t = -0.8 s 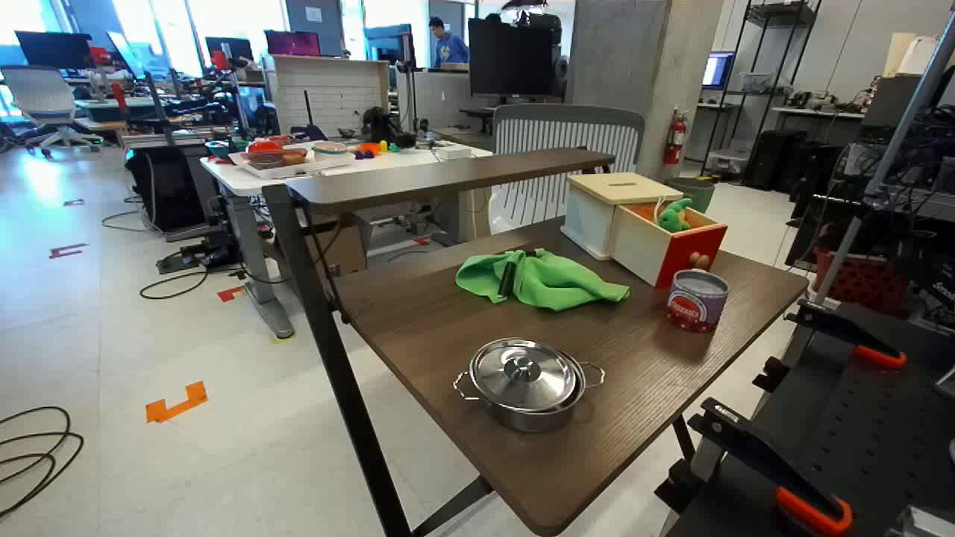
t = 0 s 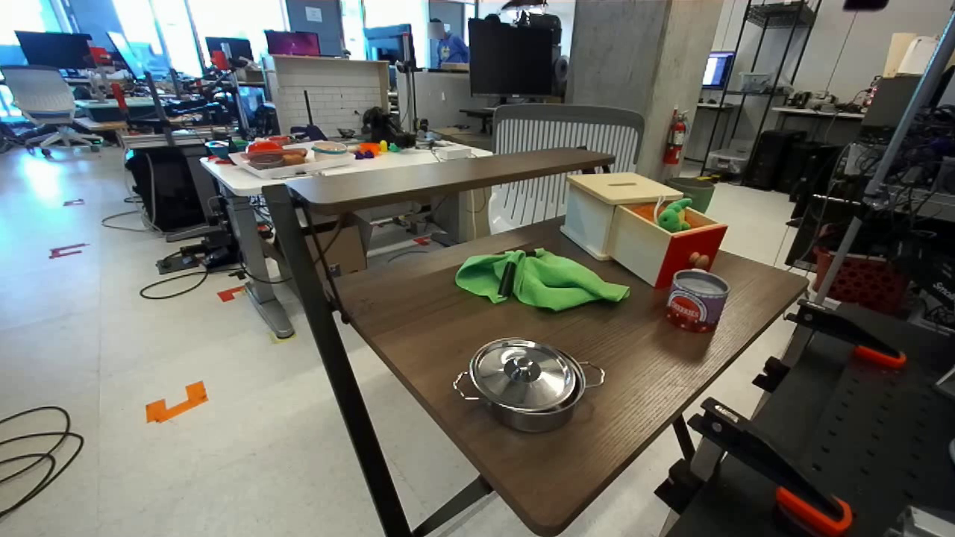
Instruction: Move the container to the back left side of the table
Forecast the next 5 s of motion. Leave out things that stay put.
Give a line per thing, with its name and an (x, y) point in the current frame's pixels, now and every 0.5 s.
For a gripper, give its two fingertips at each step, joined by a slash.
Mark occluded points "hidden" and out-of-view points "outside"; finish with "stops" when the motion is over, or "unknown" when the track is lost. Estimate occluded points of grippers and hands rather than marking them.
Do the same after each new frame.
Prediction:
purple and red can: (697, 301) (697, 301) (697, 301) (697, 301) (697, 301) (691, 300) (672, 286) (624, 263) (548, 258) (496, 283) (476, 301)
gripper: outside/(865, 11) (810, 136)/(753, 150) (782, 220)/(730, 235) (771, 260)/(723, 277) (734, 280)/(688, 298) (709, 290)/(672, 306) (701, 282)/(665, 294) (649, 248)/(613, 259) (562, 240)/(525, 257) (511, 267)/(473, 288) (495, 287)/(452, 314)

